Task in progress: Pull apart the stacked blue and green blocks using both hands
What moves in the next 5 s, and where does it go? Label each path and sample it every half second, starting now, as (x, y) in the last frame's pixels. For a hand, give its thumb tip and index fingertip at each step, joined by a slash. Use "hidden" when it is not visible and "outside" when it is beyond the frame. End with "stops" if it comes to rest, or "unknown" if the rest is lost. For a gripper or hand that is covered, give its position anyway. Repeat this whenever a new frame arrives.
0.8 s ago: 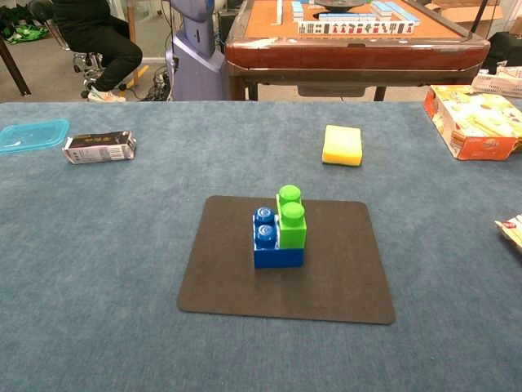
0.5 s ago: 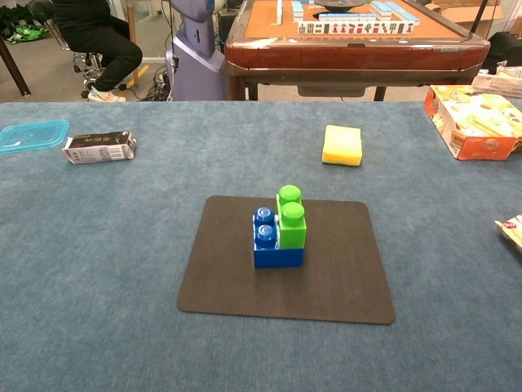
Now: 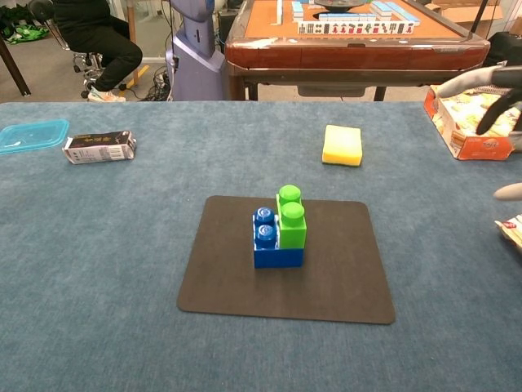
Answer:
blue toy block: (277, 240) (277, 240) (277, 240) (277, 240) (277, 240) (277, 240) (276, 242) (275, 242) (284, 203) (285, 136) (267, 91)
green toy block: (291, 218) (291, 218) (291, 218) (291, 218) (291, 218) (291, 218) (290, 219) (288, 219) (299, 180) (305, 112) (292, 64)
left robot hand: outside outside outside outside outside outside outside outside outside (60, 135)/(85, 52) (114, 106)/(133, 36)
right robot hand: (497, 194)/(439, 93) (415, 209)/(363, 119) (343, 224)/(298, 143) (319, 234)/(283, 157) (308, 240)/(279, 179) (304, 240)/(282, 187) (299, 241)/(282, 191) (294, 240)/(280, 191) (305, 201)/(293, 149) (310, 134)/(303, 75) (296, 88)/(297, 23)

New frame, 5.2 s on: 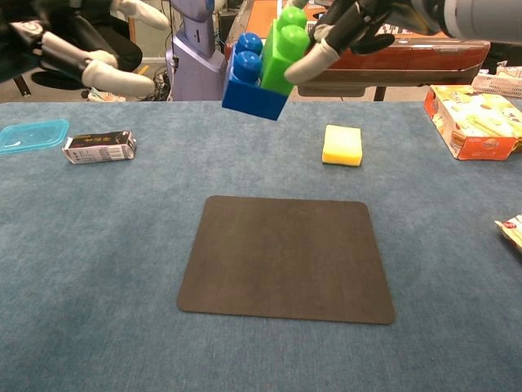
blue toy block: (257, 79) (228, 73) (221, 79) (220, 86) (216, 93) (211, 88) (193, 102) (183, 172) (205, 233) (188, 261) (188, 261)
green toy block: (285, 51) (257, 45) (251, 52) (249, 59) (249, 67) (252, 63) (263, 56) (300, 137) (316, 169) (289, 122) (285, 122)
left robot hand: (151, 87)/(166, 24) (194, 83)/(200, 31) (193, 100)/(197, 52) (195, 102)/(196, 65) (197, 104)/(193, 73) (197, 96)/(190, 66) (179, 109)/(172, 77) (165, 174)/(172, 122) (173, 185)/(189, 108) (144, 172)/(154, 82) outside
right robot hand: (288, 76)/(291, 8) (259, 67)/(267, 2) (253, 71)/(265, 11) (252, 77)/(263, 19) (250, 85)/(259, 28) (254, 80)/(262, 26) (265, 73)/(279, 20) (312, 152)/(291, 97) (346, 171)/(313, 100) (367, 155)/(335, 86) outside

